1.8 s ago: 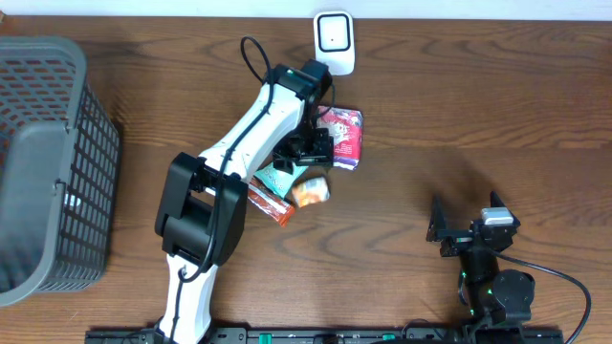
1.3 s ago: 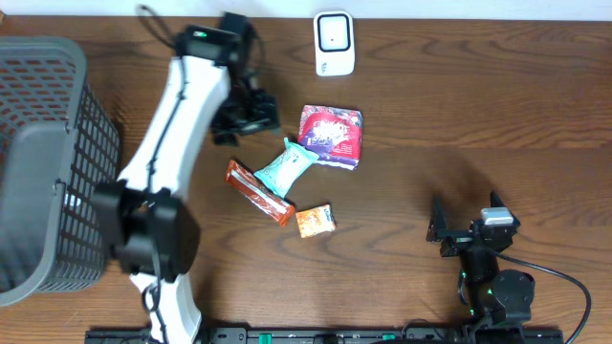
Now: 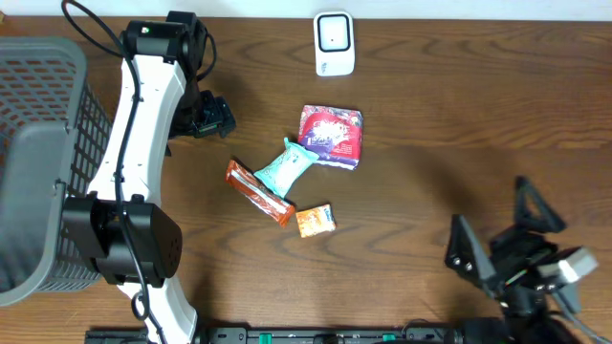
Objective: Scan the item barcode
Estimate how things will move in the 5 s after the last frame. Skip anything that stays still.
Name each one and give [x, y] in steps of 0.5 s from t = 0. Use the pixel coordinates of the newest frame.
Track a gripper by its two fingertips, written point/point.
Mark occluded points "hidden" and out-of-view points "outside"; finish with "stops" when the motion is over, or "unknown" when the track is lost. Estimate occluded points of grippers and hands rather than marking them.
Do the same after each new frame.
purple and pink pack: [331, 137] [331, 137] [331, 137] [331, 137] [331, 137] [336, 133] [364, 114] [390, 117] [417, 132] [394, 138] [381, 139]
right gripper: [457, 216]/[522, 178] [432, 166]/[405, 123] [358, 126]/[356, 120] [368, 123]/[359, 110] [370, 123]/[357, 107] [350, 132]/[347, 125] [382, 120]/[381, 112] [397, 129]/[399, 119] [402, 150]/[408, 139] [354, 125]/[382, 125] [370, 102]/[391, 91]

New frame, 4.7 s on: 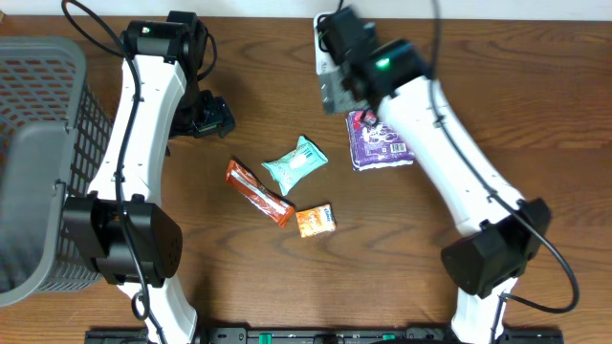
purple and pink pack: [381, 139] [381, 139] [375, 140] [390, 137] [413, 137] [362, 151] [359, 152] [357, 151] [345, 122] [342, 35] [363, 25]
right gripper: [330, 111]/[369, 116] [396, 96]/[405, 75] [382, 134]/[379, 128] [389, 133]/[389, 128] [390, 137]/[399, 131] [314, 135]/[348, 131] [376, 102]/[380, 74] [360, 147]/[355, 143] [352, 123]/[348, 118] [352, 41]/[348, 34] [374, 30]/[370, 23]

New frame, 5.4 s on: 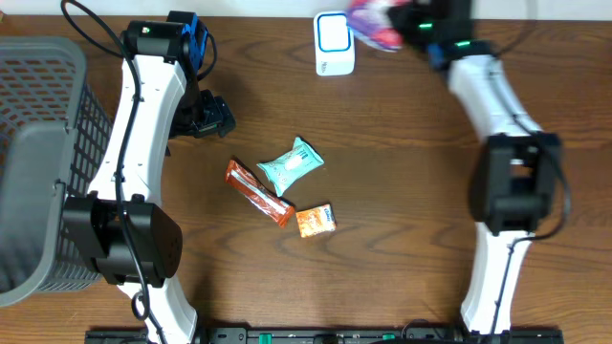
purple and pink pack: [380, 18] [557, 70] [570, 101] [575, 106] stops
teal packet: [291, 166] [291, 166] [291, 166] [291, 166] [291, 166] [291, 166] [291, 166] [291, 166] [303, 167] [311, 168] [311, 168]
right gripper: [392, 21]/[388, 13] [572, 81]/[568, 74] [604, 111]/[601, 97] [562, 89]/[541, 60] [444, 97]/[411, 78] [329, 130]/[293, 123] [318, 152]/[274, 142] [316, 166]/[272, 155] [325, 159]/[291, 157] [362, 129]/[322, 133] [339, 161]/[294, 161]

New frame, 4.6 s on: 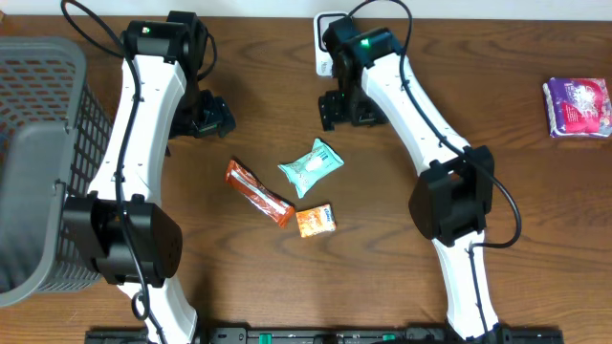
teal packet: [311, 168] [311, 168] [312, 162] [320, 156] [318, 153] [320, 150] [323, 100] [332, 31] [338, 14] [347, 24] [386, 35]
right gripper: [368, 124]/[327, 128] [335, 167]/[289, 167] [331, 161]/[297, 159] [361, 132]/[322, 130] [343, 157]/[306, 151] [329, 159]/[312, 156] [335, 108]/[323, 106] [335, 51]/[329, 44] [339, 28]/[333, 21] [344, 41]/[339, 34] [389, 44]/[383, 36]

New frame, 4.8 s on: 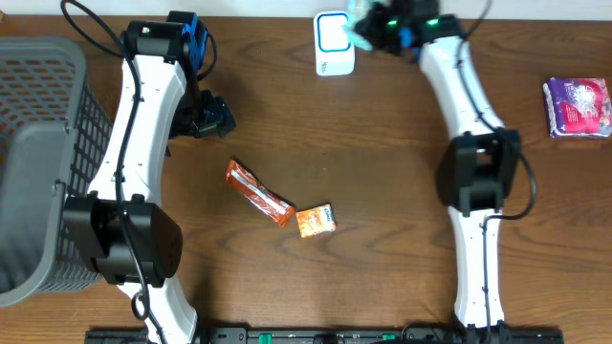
purple and pink pack: [578, 108] [585, 110] [592, 113] [598, 115] stops
teal packet: [363, 21] [432, 64] [501, 108] [557, 142] stops
red snack bar: [260, 193] [260, 193] [260, 193] [260, 193] [260, 193] [260, 193] [260, 193] [259, 195] [270, 183] hidden hidden
right gripper: [360, 34]/[355, 28] [447, 62]/[440, 54] [534, 89]/[525, 80] [600, 109]/[578, 90] [474, 107]/[443, 91] [357, 135]/[322, 139] [295, 174]/[265, 182] [275, 198]/[262, 202] [286, 190]/[278, 192] [317, 164]/[308, 165] [346, 141]/[336, 142]

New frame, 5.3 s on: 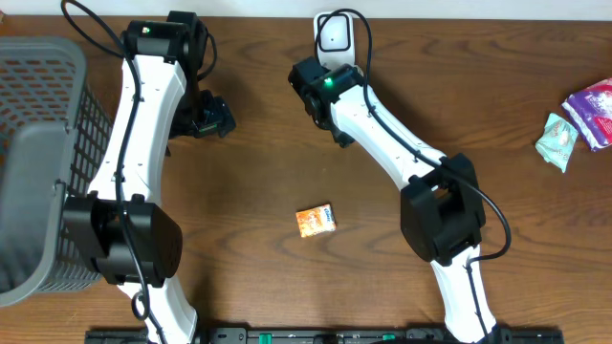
red snack bar: hidden [371, 137] [364, 146] [364, 148] [361, 147] [349, 118] [327, 41] [336, 34] [349, 48] [442, 78] [535, 108]
right gripper: [350, 141]/[341, 144] [353, 169]/[339, 177] [337, 164]/[314, 176] [365, 140]/[342, 147] [367, 146]/[350, 152] [354, 121]/[342, 124] [332, 48]/[320, 47] [339, 44]/[327, 41] [356, 53]/[345, 49] [453, 73]/[442, 68] [549, 92]/[540, 87]

